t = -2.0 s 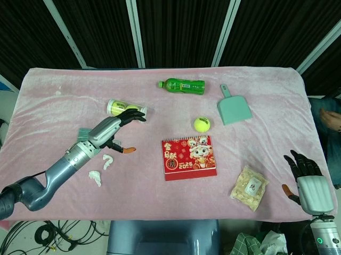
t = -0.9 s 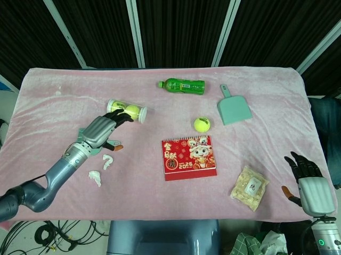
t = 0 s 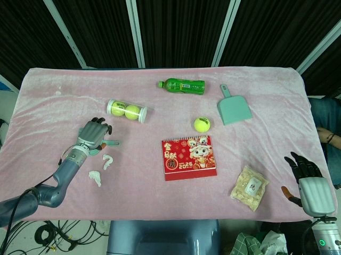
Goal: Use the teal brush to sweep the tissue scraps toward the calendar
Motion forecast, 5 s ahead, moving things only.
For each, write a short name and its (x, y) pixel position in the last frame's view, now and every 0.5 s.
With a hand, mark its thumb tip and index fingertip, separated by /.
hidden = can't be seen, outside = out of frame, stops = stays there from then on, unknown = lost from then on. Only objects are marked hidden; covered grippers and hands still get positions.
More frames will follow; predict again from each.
teal hand brush: (94, 142) (94, 142) (94, 142) (94, 142) (89, 143) (78, 153) (78, 164) (94, 164) (110, 162) (130, 157) (123, 153)
curled white tissue scrap: (108, 161) (108, 161) (108, 161) (108, 161) (108, 161) (108, 161) (108, 161) hidden hidden (121, 158) (121, 158)
crumpled white tissue scrap: (95, 177) (95, 177) (95, 177) (95, 177) (95, 177) (95, 177) (96, 177) (97, 177) (103, 176) (116, 174) (122, 174)
left robot hand: (106, 144)/(110, 133) (108, 147)/(112, 137) (110, 148)/(113, 139) (110, 147)/(113, 140) (106, 148)/(109, 141) (95, 156)/(98, 148) (95, 163)/(97, 154) (109, 162)/(110, 153) (124, 159)/(124, 151) (139, 155)/(138, 146) (132, 152)/(131, 143)

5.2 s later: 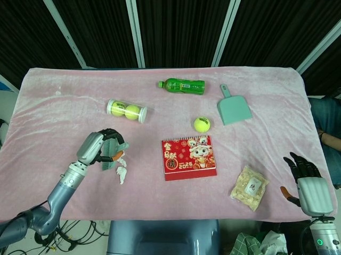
teal hand brush: (112, 152) (118, 162) (131, 162) (144, 157) (142, 159) (131, 166) (142, 163) (160, 163) (153, 150) (124, 145) (106, 148)
curled white tissue scrap: (121, 158) hidden hidden (139, 157) hidden hidden hidden hidden (155, 157) stops
crumpled white tissue scrap: (122, 174) (122, 174) (127, 174) (133, 175) (135, 175) (135, 175) (139, 175) (151, 177) stops
left robot hand: (123, 151)/(123, 143) (128, 161)/(128, 153) (142, 161)/(142, 152) (150, 153)/(148, 144) (149, 154)/(148, 145) (145, 164)/(146, 155) (153, 160)/(153, 152) (167, 160)/(165, 150) (162, 149)/(161, 140) (141, 146)/(144, 138) (124, 149)/(126, 141)

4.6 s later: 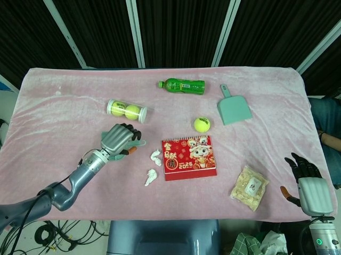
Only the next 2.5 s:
teal hand brush: (119, 146) (102, 148) (101, 149) (104, 145) stops
left robot hand: (136, 148)/(139, 139) (120, 150)/(123, 141) (119, 151)/(121, 142) (121, 153)/(130, 135) (107, 152)/(116, 127) (66, 173)/(67, 145)

